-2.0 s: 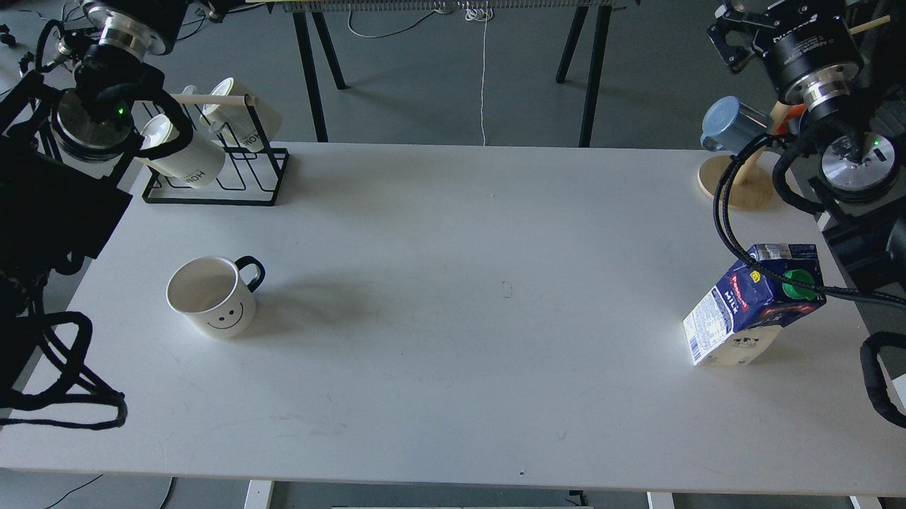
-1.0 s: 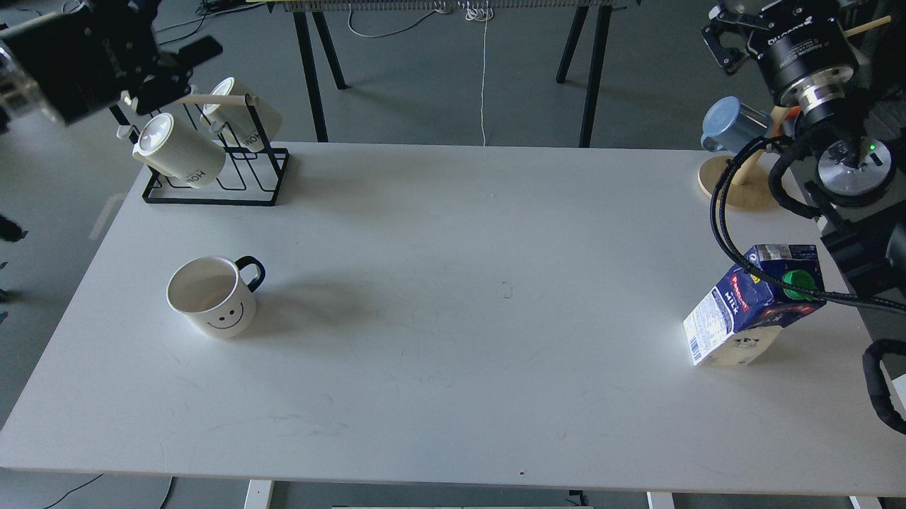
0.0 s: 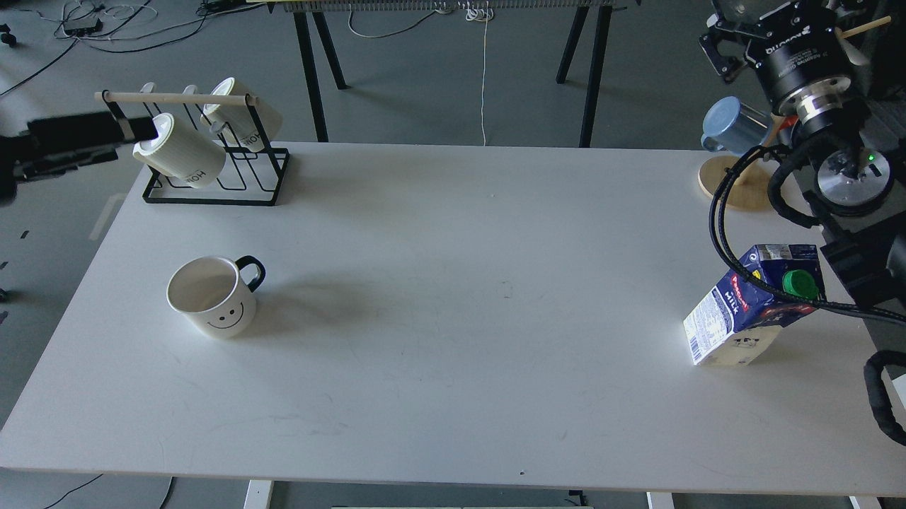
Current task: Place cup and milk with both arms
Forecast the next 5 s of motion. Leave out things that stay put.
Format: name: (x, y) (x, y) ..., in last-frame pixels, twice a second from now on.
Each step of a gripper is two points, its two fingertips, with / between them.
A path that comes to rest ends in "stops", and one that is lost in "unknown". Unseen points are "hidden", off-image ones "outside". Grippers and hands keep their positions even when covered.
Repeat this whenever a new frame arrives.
white smiley mug with black handle: (215, 297) (215, 297) (215, 297) (216, 297) (286, 284) (410, 289) (458, 319) (470, 336) stops
robot's left gripper: (136, 124)/(103, 155) (190, 229)/(138, 217) (186, 269)/(142, 258) (190, 284)/(186, 283) (231, 267)/(230, 266) (391, 264)/(390, 263) (445, 300)/(443, 298) (469, 310)/(434, 274) (411, 19)/(385, 65) outside outside
robot's right gripper: outside outside/(703, 17) outside/(704, 11) outside/(707, 3) outside outside outside outside outside outside/(884, 22) outside

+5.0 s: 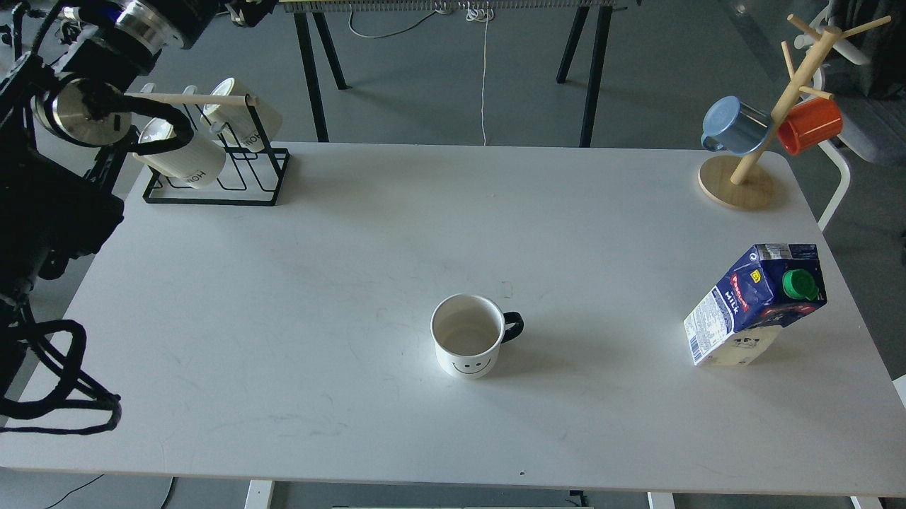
blue and white milk carton with green cap: (752, 304) (752, 304) (752, 304) (752, 304) (752, 304) (747, 301) (706, 295) (620, 283) (576, 301) (567, 304) (552, 312)
robot's left gripper: outside outside outside outside outside outside outside outside outside/(295, 16) outside/(290, 14) outside/(286, 15)
robot's right gripper: outside outside/(835, 388) (814, 346)/(745, 366) (784, 332)/(717, 348) (779, 316)/(711, 331) (762, 305)/(711, 314) (746, 304)/(713, 309) (649, 276)/(618, 285) (594, 297)/(562, 309) (581, 298)/(549, 310) (570, 308)/(525, 328)

